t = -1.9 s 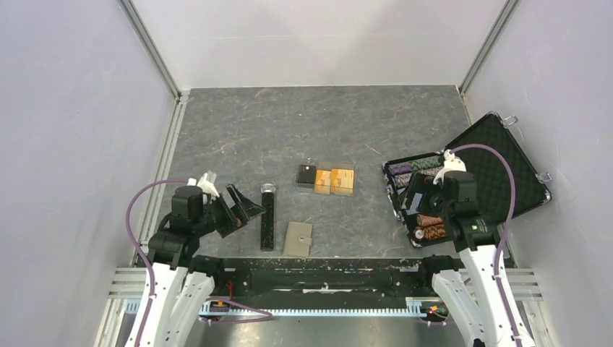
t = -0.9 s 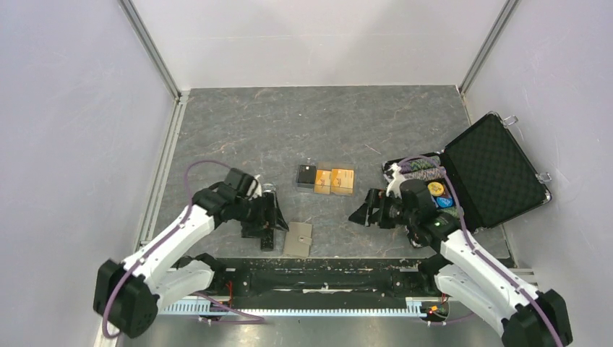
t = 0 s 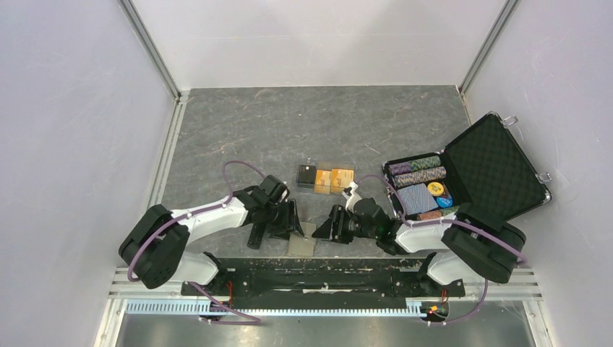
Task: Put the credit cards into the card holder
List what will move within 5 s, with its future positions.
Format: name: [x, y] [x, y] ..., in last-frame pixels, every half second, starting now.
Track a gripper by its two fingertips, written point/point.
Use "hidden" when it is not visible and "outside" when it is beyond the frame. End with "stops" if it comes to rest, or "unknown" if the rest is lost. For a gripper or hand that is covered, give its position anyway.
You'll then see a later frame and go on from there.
grey-beige card holder: [302, 240] [312, 239] [312, 239] [315, 231] [317, 223] [318, 216] [317, 212] [315, 208] [306, 209] [304, 212] [303, 206]
black microphone: [262, 217] [261, 217] [257, 215] [255, 214] stops
robot's left gripper: [291, 237]/[303, 235] [304, 231]/[306, 230] [293, 242]/[305, 238] [305, 240]/[308, 238] [301, 224]/[313, 220] [305, 220]/[314, 218] [304, 222]/[314, 219] [309, 216]/[310, 216] [301, 219]/[302, 219] stops
robot's right gripper: [313, 235]/[321, 237] [310, 231]/[313, 232] [317, 231]/[326, 232] [320, 243]/[320, 243] [321, 226]/[322, 226] [321, 221]/[321, 221] [321, 216]/[321, 216] [317, 214]/[326, 215] [308, 208]/[327, 206] [311, 211]/[323, 209] [330, 216]/[343, 214]

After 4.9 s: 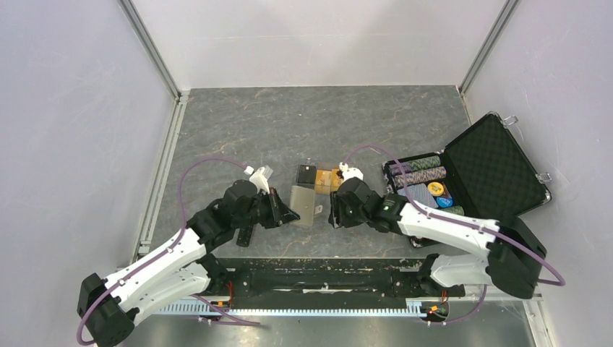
grey-beige card holder: [303, 206] [303, 206] [303, 206] [302, 207] [304, 207] [320, 200] [310, 205] [311, 221] [323, 230] [328, 230] [332, 229]
robot's left gripper: [298, 216]/[298, 216] [299, 216]/[299, 216] [299, 216]/[299, 216] [298, 217]/[299, 217] [298, 217]/[299, 217] [285, 219]/[303, 215] [272, 209]/[293, 208] [282, 214]/[290, 214] [294, 223]/[298, 223] [323, 224]/[329, 224] [332, 229]/[340, 231]
robot's right gripper: [331, 219]/[342, 216] [318, 213]/[334, 210] [318, 207]/[326, 206] [311, 204]/[324, 203] [317, 207]/[320, 207] [319, 204]/[319, 204] [319, 193]/[319, 193] [317, 206]/[317, 206] [348, 219]/[348, 219] [361, 217]/[361, 217] [353, 213]/[364, 211]

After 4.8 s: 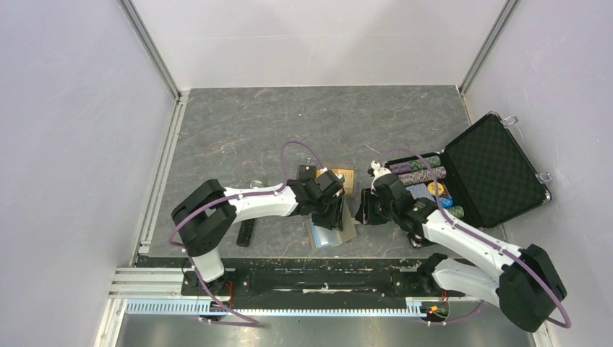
robot's left gripper: [333, 228]/[342, 229] [334, 229]/[342, 230] [335, 230]/[342, 231] [325, 236]/[332, 237] [318, 234]/[327, 235] [327, 232]/[330, 232] [321, 236]/[321, 236] [318, 236]/[322, 236] [305, 222]/[316, 221] [303, 225]/[313, 223] [307, 228]/[319, 226]
robot's right gripper: [356, 217]/[363, 216] [350, 209]/[352, 208] [355, 227]/[355, 227] [352, 229]/[352, 229] [345, 239]/[345, 239] [344, 235]/[344, 235] [348, 235]/[348, 235] [354, 235]/[354, 235] [348, 222]/[348, 222] [340, 223]/[340, 223] [343, 230]/[343, 230]

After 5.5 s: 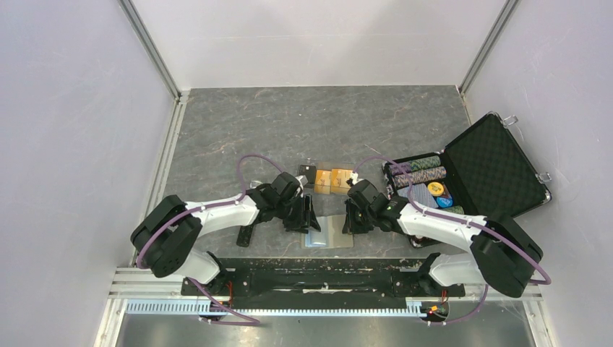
grey-beige card holder: [328, 231] [337, 231] [346, 233] [360, 236] [370, 238] [364, 237] [333, 239] stops
robot's left gripper: [309, 231]/[320, 229] [323, 226]/[331, 225] [334, 224]/[343, 223] [355, 231]/[365, 229] [356, 228]/[368, 226] [325, 222]/[340, 219] [306, 227]/[321, 224] [310, 231]/[321, 229] [314, 234]/[326, 232] stops
robot's right gripper: [344, 230]/[344, 230] [343, 232]/[343, 232] [350, 218]/[350, 218] [363, 211]/[363, 211] [372, 215]/[372, 215] [363, 234]/[363, 234] [330, 228]/[330, 228] [343, 231]/[343, 231] stops

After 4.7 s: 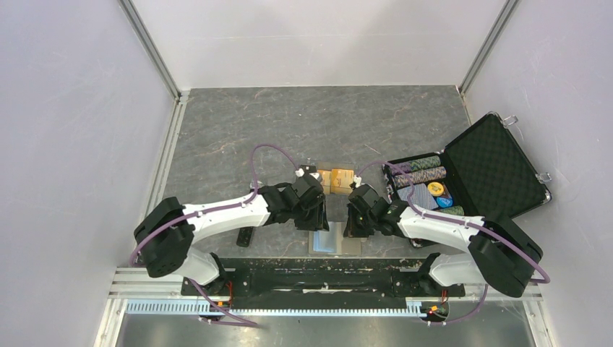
robot's left gripper: [318, 228]/[328, 228] [316, 234]/[327, 234] [329, 231]/[331, 231] [333, 227]/[346, 228] [348, 238]/[366, 240] [354, 242]/[359, 242] [348, 239]/[348, 239] [336, 234]/[336, 234] [341, 236]/[341, 236] stops
robot's right gripper: [345, 234]/[345, 234] [345, 234]/[345, 234] [345, 233]/[345, 233] [350, 216]/[350, 216] [362, 211]/[362, 211] [358, 214]/[358, 214] [357, 227]/[357, 227] [357, 234]/[357, 234] [352, 222]/[352, 222] [352, 218]/[352, 218] [354, 226]/[354, 226]

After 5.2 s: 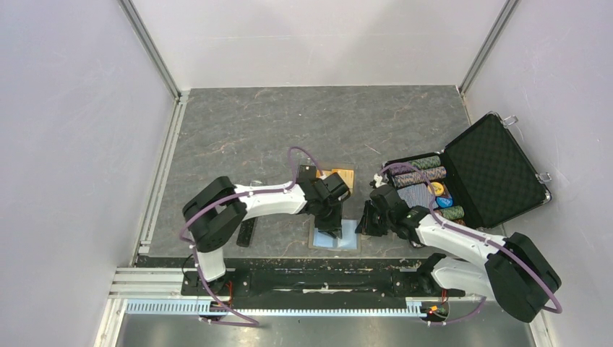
robot's left gripper: [337, 236]/[341, 236] [326, 236]/[335, 236] [329, 203]/[344, 200] [326, 172]/[340, 168] [325, 181]/[338, 178] [337, 179]/[337, 179] [338, 175]/[338, 175] [337, 175]/[343, 174] [340, 182]/[344, 181] stops
robot's right gripper: [356, 231]/[356, 231] [357, 230]/[357, 230] [349, 209]/[354, 209] [349, 178]/[355, 178] [352, 179]/[358, 180] [354, 180]/[361, 181] [356, 182]/[362, 183] stops

